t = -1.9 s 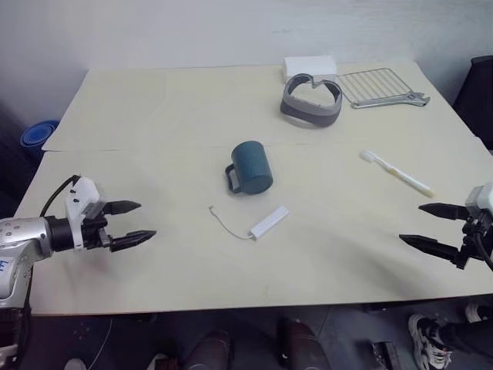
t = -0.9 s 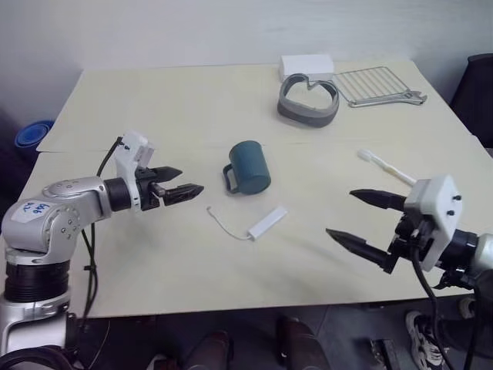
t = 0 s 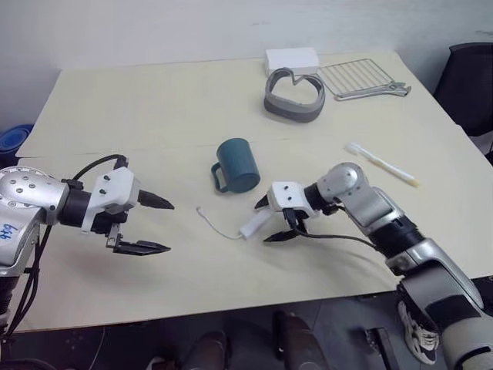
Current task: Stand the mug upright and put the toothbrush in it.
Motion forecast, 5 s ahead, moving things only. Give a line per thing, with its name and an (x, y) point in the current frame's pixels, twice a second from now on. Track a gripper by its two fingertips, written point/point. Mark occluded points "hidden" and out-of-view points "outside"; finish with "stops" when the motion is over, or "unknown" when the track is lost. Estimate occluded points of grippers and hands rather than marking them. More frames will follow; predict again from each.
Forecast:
teal mug: (236, 166) (239, 166) (250, 164) (252, 164) (252, 165) (256, 165) (257, 165) (259, 165) (268, 165) (270, 164) (279, 182)
white USB adapter with cable: (252, 224) (255, 227) (347, 200) (397, 204) (432, 217) (464, 230) (466, 231) (469, 233) (476, 237) (475, 236) (471, 231)
white and yellow toothbrush: (382, 163) (384, 165) (395, 169) (398, 171) (399, 171) (403, 173) (405, 173) (407, 174) (411, 176) (410, 175) (407, 173)
left gripper: (175, 208)/(171, 249) (176, 202)/(174, 244) (199, 200)/(198, 242) (199, 190)/(204, 224) (192, 178)/(205, 202) (181, 175)/(204, 183) (213, 167)/(231, 177) (237, 163)/(242, 173) (251, 165)/(252, 173) (252, 167)/(254, 173) (257, 167)/(260, 171)
right gripper: (254, 207)/(263, 241) (252, 222)/(257, 240) (348, 190)/(337, 202) (372, 178)/(355, 198) (372, 173)/(352, 204) (360, 173)/(341, 215) (357, 167)/(336, 208) (360, 163)/(335, 203) (364, 169)/(336, 209) (371, 180)/(340, 214) (366, 188)/(333, 214)

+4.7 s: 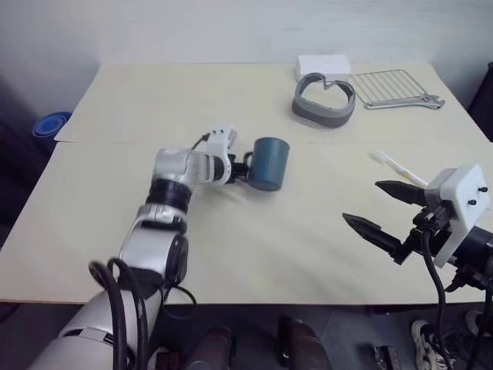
teal mug: (268, 164) (280, 186) (269, 184) (271, 190) (263, 190) (255, 190) (249, 190) stops
white USB adapter with cable: (473, 234) (470, 230) (468, 228) (468, 228) (460, 221) (452, 215) (447, 210) stops
white and yellow toothbrush: (408, 173) (406, 173) (404, 173) (405, 173) (396, 169) (386, 165) (369, 163) (314, 140) (259, 117) (232, 133) (238, 163)
left gripper: (250, 167)/(251, 173) (257, 166)/(261, 169) (238, 164)/(246, 172) (194, 182)/(215, 207) (205, 174)/(215, 208) (216, 166)/(216, 209) (220, 161)/(214, 207) (206, 156)/(206, 197) (192, 151)/(197, 186) (185, 148)/(192, 182) (184, 148)/(191, 183)
right gripper: (374, 183)/(342, 214) (359, 193)/(327, 218) (343, 207)/(317, 236) (352, 203)/(325, 230) (362, 191)/(343, 209) (373, 179)/(361, 188) (368, 168)/(362, 172) (318, 150)/(311, 154) (267, 132)/(260, 135) (238, 137)/(226, 145) (285, 157)/(270, 179)

